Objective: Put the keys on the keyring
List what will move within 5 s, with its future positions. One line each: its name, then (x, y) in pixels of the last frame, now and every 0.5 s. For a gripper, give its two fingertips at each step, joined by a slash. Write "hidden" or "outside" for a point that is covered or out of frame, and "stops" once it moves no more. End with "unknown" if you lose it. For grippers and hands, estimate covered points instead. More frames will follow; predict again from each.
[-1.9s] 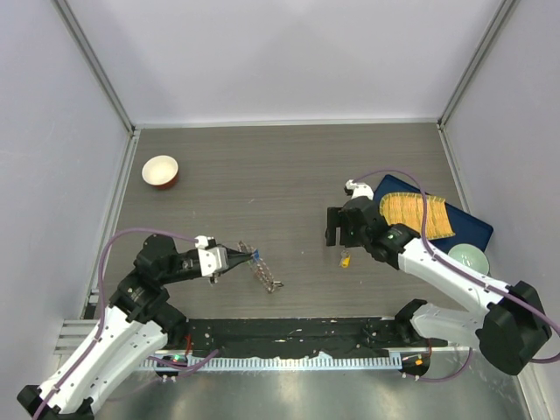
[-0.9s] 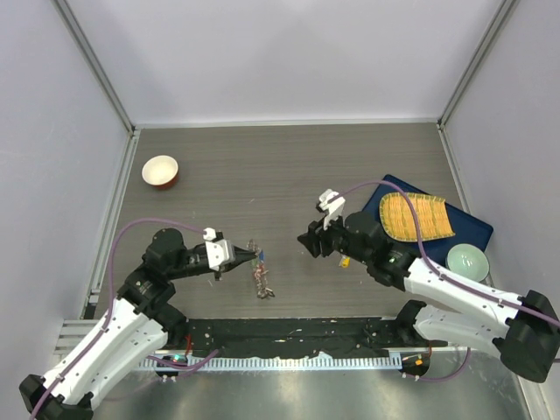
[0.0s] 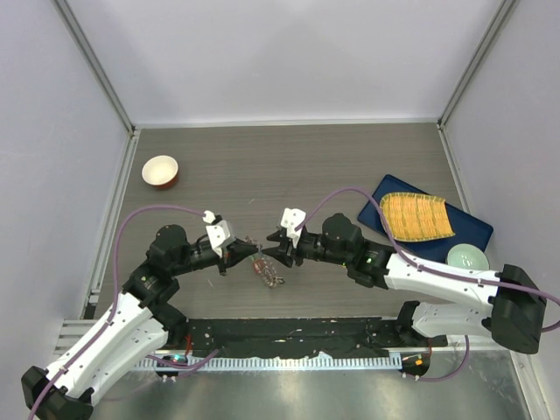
robot's right gripper: (263, 251)/(267, 238) (261, 248)/(263, 241) (261, 242)/(262, 242) (262, 241)/(268, 232) (283, 236)/(295, 222) (327, 224)/(342, 220) (343, 237)/(352, 237) (345, 250)/(353, 250) (344, 250)/(351, 250) stops

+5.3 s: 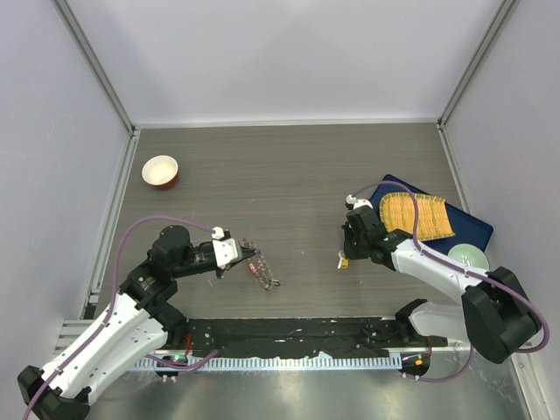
large metal keyring with tagged keys: (260, 264) (263, 268) (269, 268) stops
key with yellow tag: (343, 261) (318, 245) (297, 249) (283, 259) (277, 261) stops
robot's left gripper: (255, 252)/(255, 252) (258, 256)/(258, 256) (267, 255)/(267, 255) (268, 257)/(268, 257) stops
robot's right gripper: (346, 251)/(346, 251) (322, 235)/(322, 235) (299, 244)/(299, 244) (284, 256)/(284, 256) (280, 258)/(280, 258) stops

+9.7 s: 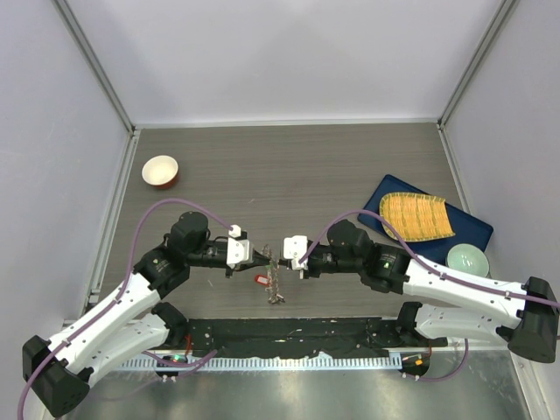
key with yellow tag: (276, 264) (278, 263) (278, 263) (277, 263) (277, 263) (277, 263) (277, 264) (276, 268) (286, 259) (292, 257) (298, 255)
robot's left gripper: (270, 262)/(270, 262) (270, 262)/(270, 262) (270, 262)/(270, 262) (270, 262)/(270, 262) (270, 262)/(270, 262) (270, 262)/(270, 262) (271, 262)/(271, 263) (274, 265)/(274, 265) (274, 258)/(274, 258) (280, 250)/(280, 250) (287, 245)/(287, 245)
robot's right gripper: (279, 262)/(279, 261) (281, 260)/(281, 260) (280, 262)/(280, 262) (279, 262)/(279, 262) (280, 261)/(280, 261) (280, 261)/(280, 261) (279, 262)/(279, 262) (277, 264)/(277, 264) (288, 255)/(288, 255) (299, 250)/(299, 250) (305, 250)/(305, 250)

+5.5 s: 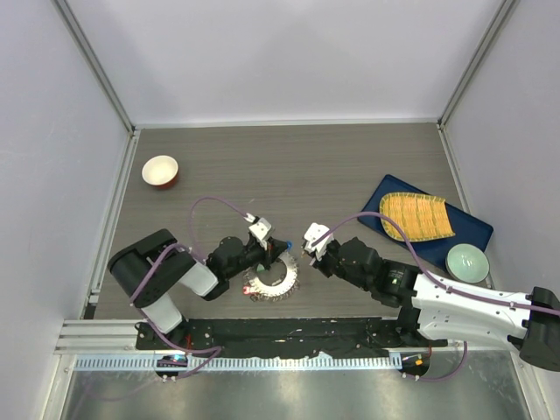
large metal keyring with tagged keys: (272, 275) (271, 275) (267, 277) (265, 280) (263, 283) (263, 283) (263, 283) (264, 283) (264, 282) (263, 286) (263, 286)
robot's left gripper: (287, 244)/(287, 244) (286, 241)/(286, 241) (279, 249)/(280, 250) (277, 252)/(278, 252) (274, 252)/(277, 254) (275, 252)/(277, 254) (274, 254)/(276, 256) (273, 256)/(276, 258) (277, 255)/(277, 255) (276, 261)/(278, 262) (275, 256)/(282, 263)

